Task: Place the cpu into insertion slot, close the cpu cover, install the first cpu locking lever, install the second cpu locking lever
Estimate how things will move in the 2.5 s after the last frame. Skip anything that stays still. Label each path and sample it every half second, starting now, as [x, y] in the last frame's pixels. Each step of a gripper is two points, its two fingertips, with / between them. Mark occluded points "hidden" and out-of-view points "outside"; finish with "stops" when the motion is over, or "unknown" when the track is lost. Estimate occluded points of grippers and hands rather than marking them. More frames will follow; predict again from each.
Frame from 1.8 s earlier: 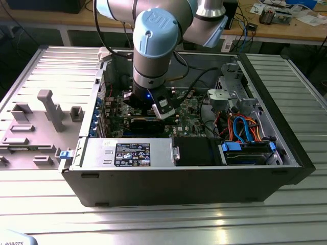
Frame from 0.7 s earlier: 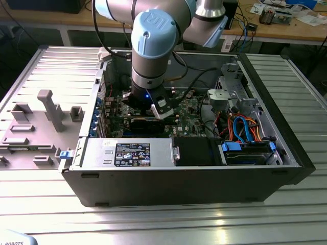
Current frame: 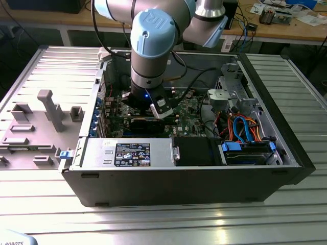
gripper: [143, 112]/[143, 112] [143, 112]/[143, 112] [143, 111]/[142, 111] [142, 109]/[142, 109] [142, 106]/[142, 106] [142, 106]/[142, 106]

